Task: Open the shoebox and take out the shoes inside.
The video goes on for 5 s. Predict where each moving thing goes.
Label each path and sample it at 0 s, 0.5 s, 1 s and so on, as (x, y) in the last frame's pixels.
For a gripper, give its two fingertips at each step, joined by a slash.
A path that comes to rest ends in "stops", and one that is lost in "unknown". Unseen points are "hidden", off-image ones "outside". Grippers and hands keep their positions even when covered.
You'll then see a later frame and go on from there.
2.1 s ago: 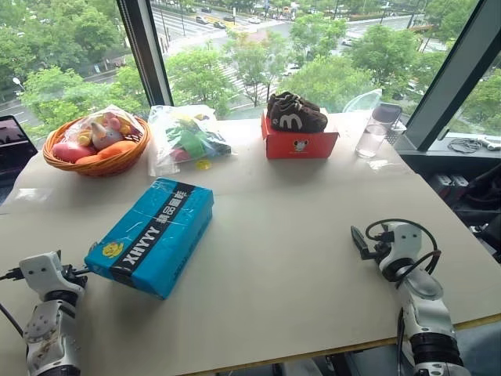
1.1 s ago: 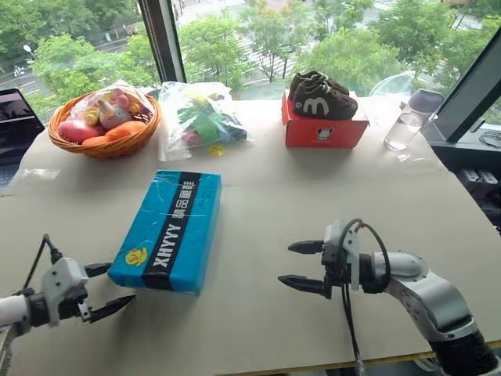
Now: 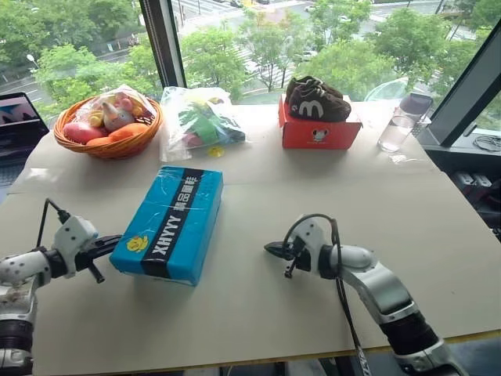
blue shoebox: (170, 225) (214, 225) (230, 225) (225, 225) (225, 225) (225, 225) (222, 225) (206, 224) (192, 215) (181, 200) (177, 209)
left gripper: (122, 235)/(125, 240) (181, 230)/(180, 236) (187, 239)/(187, 243) (161, 271)/(164, 274) (176, 304)/(179, 307) (181, 299)/(183, 302) (183, 295)/(185, 299) (184, 290)/(186, 293) (189, 287)/(191, 290) (190, 285)/(193, 288) (167, 269)/(169, 272)
right gripper: (266, 245)/(263, 248) (258, 234)/(256, 236) (280, 236)/(278, 237) (279, 240)/(277, 242) (271, 232)/(268, 235) (265, 224)/(263, 226) (269, 225)/(267, 227) (244, 239)/(243, 242) (215, 213)/(214, 217) (160, 184)/(158, 187) (194, 191)/(192, 194)

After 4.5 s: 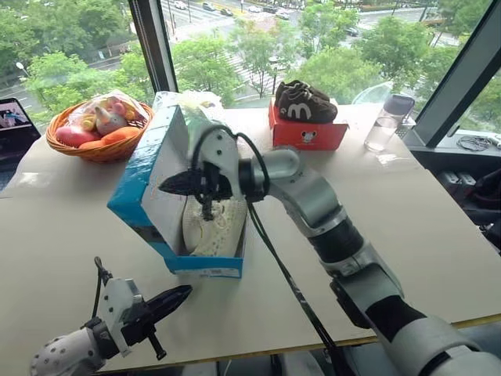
blue shoebox: (181, 200) (177, 209) (173, 219) (171, 225) stops
white shoe: (222, 225) (217, 225) (213, 226) (211, 226) (211, 226) (211, 226) (211, 226) (211, 226) (210, 226) (209, 226) (201, 211)
white shoe: (199, 215) (195, 215) (190, 215) (188, 215) (188, 215) (188, 215) (188, 215) (188, 215) (188, 215) (188, 215) (184, 215)
left gripper: (190, 285)/(193, 288) (167, 269)/(169, 272) (143, 252)/(146, 256) (122, 241)/(124, 245) (102, 227)/(105, 231) (112, 224)/(114, 227) (131, 228)/(133, 231) (136, 223)/(138, 227) stops
right gripper: (160, 184)/(158, 187) (194, 191)/(192, 194) (228, 197)/(226, 200) (233, 216)/(230, 220) (215, 209)/(212, 224) (205, 205)/(197, 228) (204, 207)/(198, 232) (205, 212)/(200, 227) (205, 214)/(201, 225) (204, 217)/(200, 222) (203, 197)/(199, 201)

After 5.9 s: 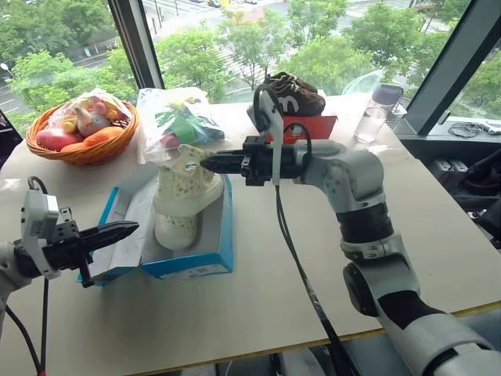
blue shoebox: (163, 226) (167, 225) (171, 224) (175, 223) (175, 223) (173, 223) (173, 223) (175, 222) (179, 219) (183, 218) (186, 218)
white shoe: (188, 183) (234, 178) (291, 176) (312, 183) hidden (312, 183) stops
white shoe: (177, 217) (185, 215) (196, 213) (204, 212) (204, 212) (199, 211) (199, 211) (195, 212) (197, 201) (201, 188) (208, 169)
left gripper: (138, 222)/(139, 226) (139, 222)/(141, 226) (139, 222)/(142, 226) (141, 222)/(143, 226) (138, 215)/(140, 218) (137, 218)/(139, 221) (138, 217)/(140, 220) (140, 217)/(142, 220) (141, 216)/(143, 219) stops
right gripper: (201, 161)/(199, 164) (247, 159)/(244, 162) (300, 161)/(297, 165) (318, 173)/(305, 187) (254, 184)/(245, 211) (227, 181)/(219, 208) (213, 187)/(207, 214) (208, 201)/(204, 217) (208, 189)/(205, 196) (207, 168)/(205, 173) (209, 140)/(207, 144)

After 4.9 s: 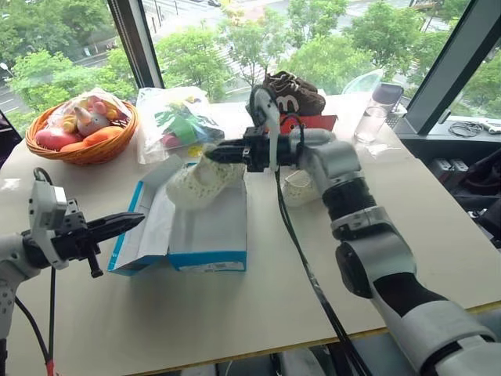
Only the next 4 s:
white shoe: (205, 179) (292, 141) (338, 175) (343, 180) (356, 176) (353, 193) (347, 206) (344, 204) (343, 203)
left gripper: (143, 213)/(146, 217) (147, 209)/(149, 212) (155, 206)/(158, 210) (159, 208)/(162, 212) (160, 208)/(162, 212) stops
right gripper: (207, 152)/(204, 155) (302, 110)/(300, 115) (352, 162)/(350, 166) (352, 165)/(349, 168) (365, 155)/(363, 158) (364, 175)/(362, 179) (348, 192)/(344, 196) (369, 188)/(358, 201) (379, 178)/(363, 197)

